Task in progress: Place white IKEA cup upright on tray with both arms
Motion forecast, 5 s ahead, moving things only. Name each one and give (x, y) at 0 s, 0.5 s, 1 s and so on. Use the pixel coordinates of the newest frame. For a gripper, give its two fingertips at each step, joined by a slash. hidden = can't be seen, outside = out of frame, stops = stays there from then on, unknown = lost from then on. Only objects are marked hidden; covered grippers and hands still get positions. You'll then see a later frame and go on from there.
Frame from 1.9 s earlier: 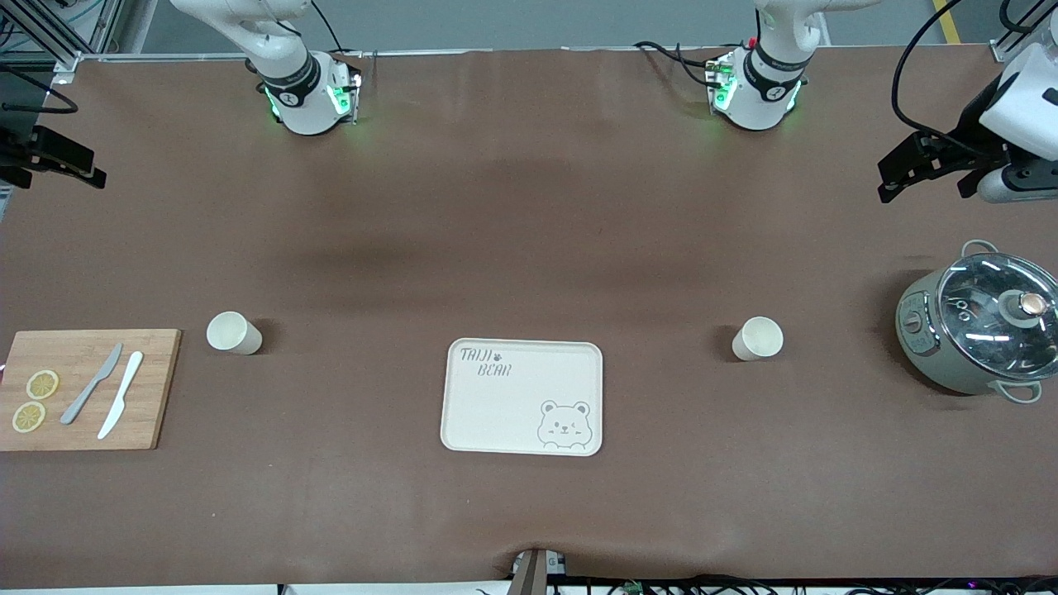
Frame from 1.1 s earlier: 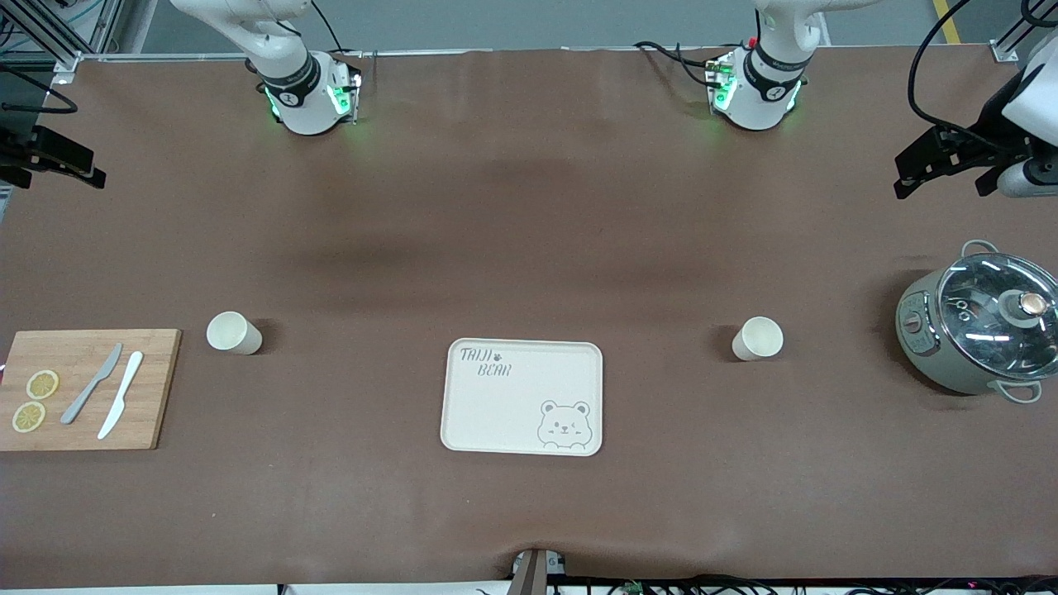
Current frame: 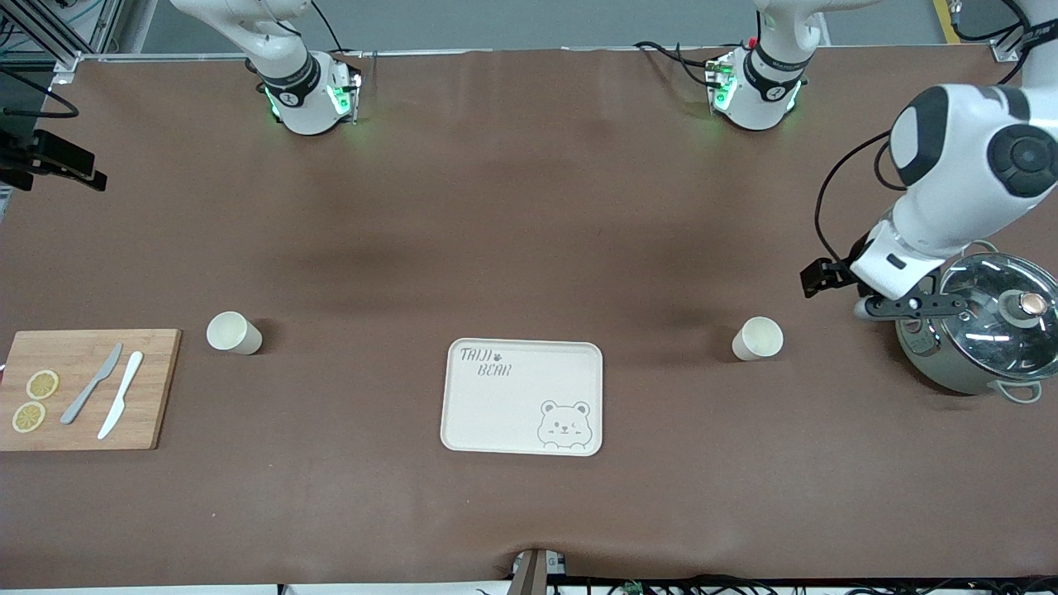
white cup: (757, 339) (757, 339) (757, 339) (754, 336) (751, 333) (722, 341) (665, 351) (611, 362) (577, 370) (571, 372) (567, 374)
robot's left gripper: (807, 294)/(857, 293) (782, 316)/(820, 314) (764, 335)/(798, 334) (758, 332)/(782, 331) (765, 332)/(767, 332) (740, 338)/(742, 337) (678, 343)/(680, 343) (608, 357)/(609, 355) (579, 360)/(580, 359) (572, 367)/(585, 356) (570, 391)/(604, 363)
robot's right gripper: (35, 184)/(103, 184) (36, 189)/(103, 190) (38, 193)/(105, 193) (39, 194)/(106, 194) (39, 194)/(106, 194) (40, 196)/(107, 196) (43, 201)/(110, 201) (67, 232)/(129, 233) (101, 266)/(158, 267) (155, 296)/(208, 301) (229, 319)/(276, 332)

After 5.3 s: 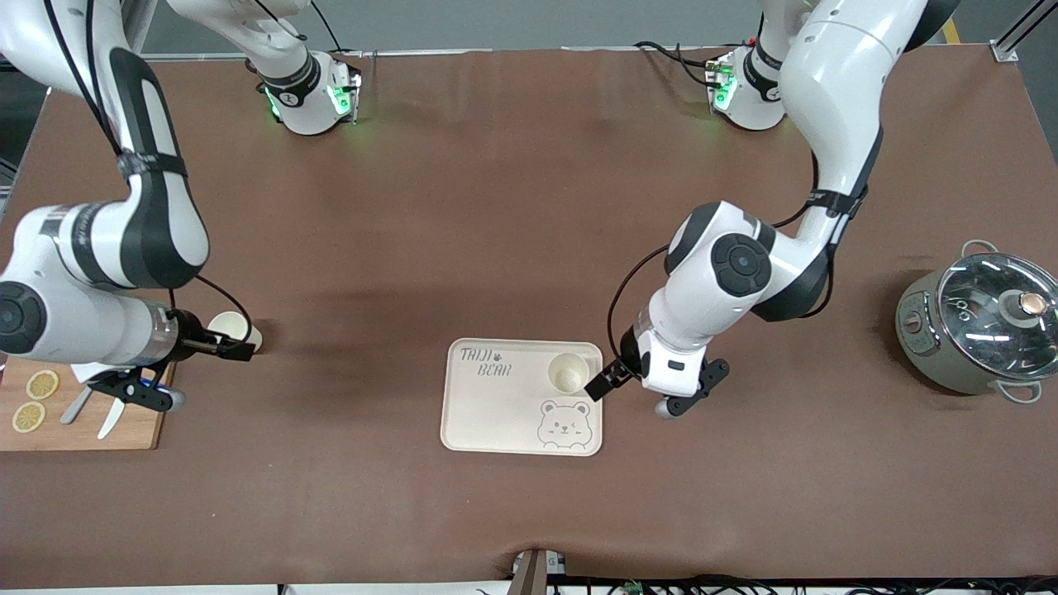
white cup: (235, 334) (235, 334) (238, 328) (241, 322) (310, 322) (386, 329) (456, 345) (466, 361) stops
robot's left gripper: (592, 395)/(628, 368) (658, 394)/(700, 370) (750, 370)/(799, 351) (812, 326)/(869, 312) (843, 300)/(909, 294) (869, 289)/(941, 286) (880, 262)/(955, 258) (893, 209)/(965, 207) (874, 186)/(946, 187) (886, 188)/(957, 187) (882, 191)/(953, 191)
robot's right gripper: (203, 333)/(251, 349) (215, 339)/(258, 354) (244, 334)/(263, 341) (258, 327)/(260, 327) (322, 328)/(324, 329) (403, 339)/(405, 340) (467, 359)/(469, 361) (477, 375)/(477, 377) (476, 377)/(478, 384) (468, 357)/(483, 392) (419, 332)/(439, 379)

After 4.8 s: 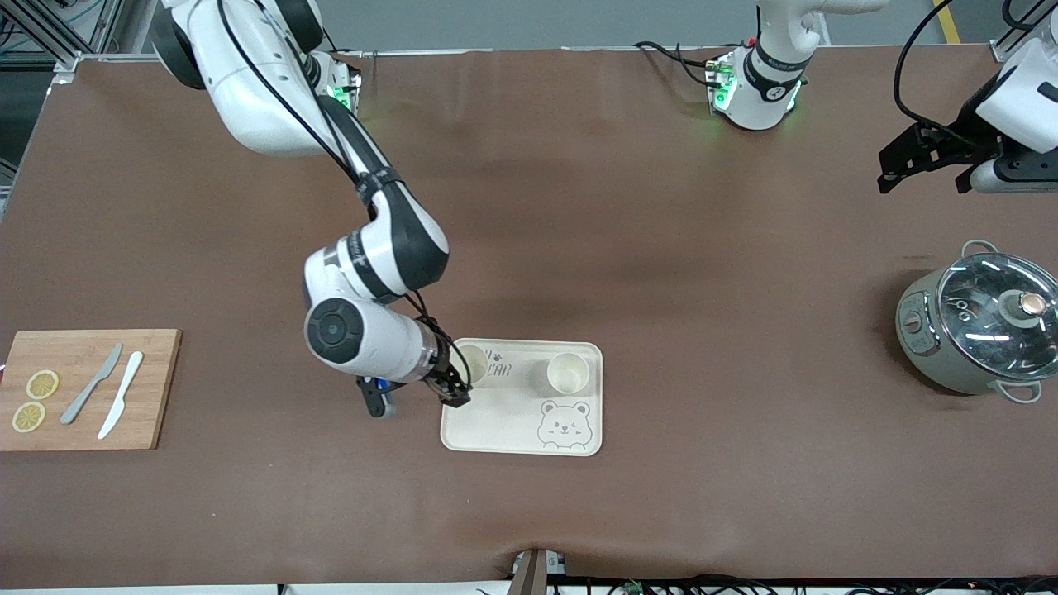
robot's left gripper: (883, 189)/(954, 188) (881, 198)/(952, 198) (865, 205)/(936, 206) (864, 204)/(934, 206) (863, 204)/(934, 205) (869, 204)/(940, 206) (869, 205)/(940, 206) (867, 204)/(939, 206) (871, 203)/(943, 204) stops
robot's right gripper: (449, 343)/(468, 388) (378, 317)/(400, 366) (282, 294)/(322, 332) (215, 284)/(269, 301) (118, 272)/(180, 275) (64, 225)/(132, 217) (51, 219)/(119, 212) (45, 217)/(115, 209) stops

